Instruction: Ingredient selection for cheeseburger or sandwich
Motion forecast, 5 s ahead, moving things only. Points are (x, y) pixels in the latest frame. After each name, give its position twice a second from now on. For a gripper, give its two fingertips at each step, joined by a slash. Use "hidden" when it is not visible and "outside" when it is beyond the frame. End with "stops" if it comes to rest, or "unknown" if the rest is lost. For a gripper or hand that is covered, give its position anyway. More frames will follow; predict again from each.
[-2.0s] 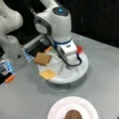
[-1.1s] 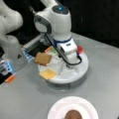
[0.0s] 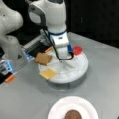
gripper: (61, 62)/(57, 52) (50, 63)/(56, 52) (39, 67)/(50, 54) (32, 75)/(42, 60) (32, 80)/(38, 64) (33, 84)/(36, 70) (37, 84)/(39, 70) (40, 81)/(41, 68) (42, 80)/(43, 68) (42, 79)/(43, 67) (44, 78)/(44, 66)

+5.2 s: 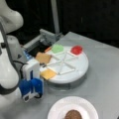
yellow cheese slice: (48, 74) (48, 74) (48, 74) (49, 74) (48, 74) (45, 74) (46, 78) (52, 83) (61, 93) (69, 104) (72, 110)
gripper: (44, 78)/(45, 66) (44, 78)/(45, 66) (43, 77)/(43, 71) (43, 75)/(43, 74) (43, 75)/(43, 74) (39, 76)/(39, 75) (39, 79)/(39, 79) (45, 83)/(46, 83) (54, 96)/(55, 95) (61, 106)/(62, 105) (65, 112)/(65, 111)

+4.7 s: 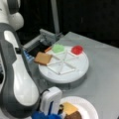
yellow cheese slice: (69, 108) (73, 112) (75, 116) (74, 117) (73, 117) (73, 117) (73, 117) (74, 117) (73, 116) stops
gripper: (62, 110)/(62, 109) (67, 112)/(67, 111) (68, 116)/(69, 115) (68, 117)/(68, 117) (67, 117)/(67, 117) (67, 117)/(67, 117) (67, 117)/(67, 117) outside/(69, 114) outside/(71, 109) outside/(71, 106) (61, 110)/(72, 94)

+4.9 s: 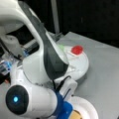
gripper: (61, 113)/(72, 96) (59, 100)/(71, 85) (56, 87)/(67, 72) (54, 75)/(65, 63) (53, 66)/(64, 55) (54, 63)/(65, 53) (58, 62)/(68, 53) (58, 62)/(68, 53) (57, 64)/(67, 55) (56, 65)/(66, 57) (57, 66)/(67, 58)

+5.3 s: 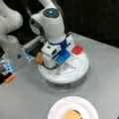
brown bread slice: (43, 59) (43, 59) (43, 60) (42, 65) (42, 67) (43, 68) (43, 69) (43, 69) (44, 70) (48, 74) (49, 75)
green lettuce leaf: hidden hidden hidden (48, 53) (48, 54) (47, 54) (46, 55) (46, 55) (45, 56) (42, 60) (42, 61)
red tomato slice: (77, 50) (77, 50) (76, 50) (70, 48) (67, 47) (66, 47) (64, 47) (64, 47) hidden (56, 49) (55, 49)
gripper: (57, 67)/(67, 58) (58, 67)/(67, 58) (59, 68)/(66, 59) (60, 69)/(64, 59) (61, 69)/(64, 59) (61, 69)/(63, 59) (62, 69)/(63, 59) (63, 68)/(63, 59) (64, 68)/(63, 59) (64, 68)/(61, 59) (64, 69)/(61, 60)

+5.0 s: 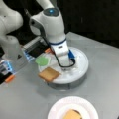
gripper: (64, 69)/(61, 60) (64, 69)/(60, 60) (64, 68)/(60, 59) (63, 68)/(60, 59) (63, 67)/(60, 58) (62, 65)/(59, 56) (60, 62)/(58, 52) (54, 58)/(58, 49) (49, 60)/(59, 51) (47, 65)/(59, 54) (42, 70)/(55, 58)

